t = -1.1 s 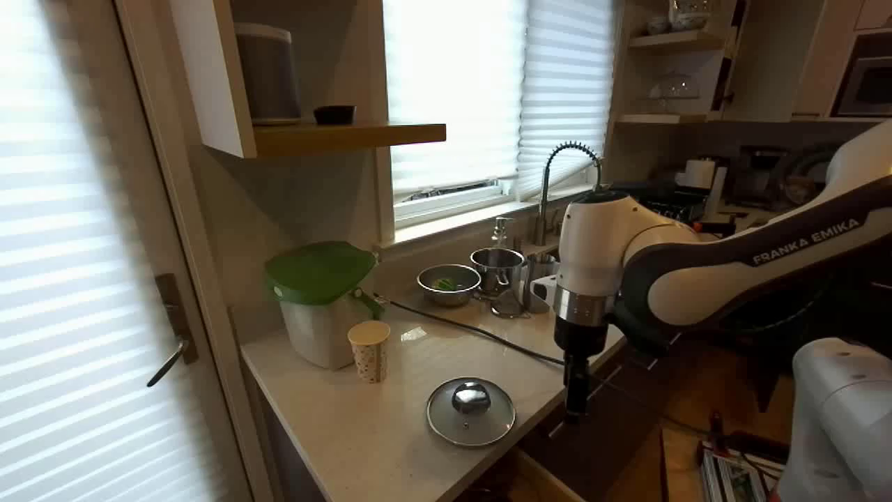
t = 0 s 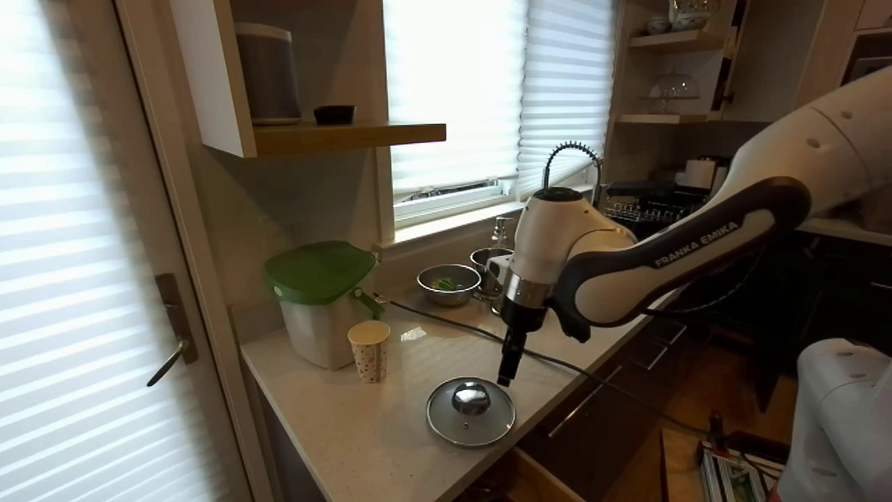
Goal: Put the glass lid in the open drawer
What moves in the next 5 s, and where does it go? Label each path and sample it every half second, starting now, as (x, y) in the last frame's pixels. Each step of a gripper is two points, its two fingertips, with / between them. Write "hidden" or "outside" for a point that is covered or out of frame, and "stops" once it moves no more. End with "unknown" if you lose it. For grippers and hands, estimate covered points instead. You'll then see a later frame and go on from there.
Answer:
glass lid: (471, 410) (471, 410) (470, 410) (469, 416) (482, 434) (499, 465) (517, 496) hidden hidden hidden hidden
gripper: (511, 350)/(505, 382) (486, 366)/(479, 393) (470, 390)/(469, 397) (467, 399)/(466, 402) (487, 415)/(488, 419) (529, 481)/(532, 486) outside outside outside outside (500, 446)/(520, 495)

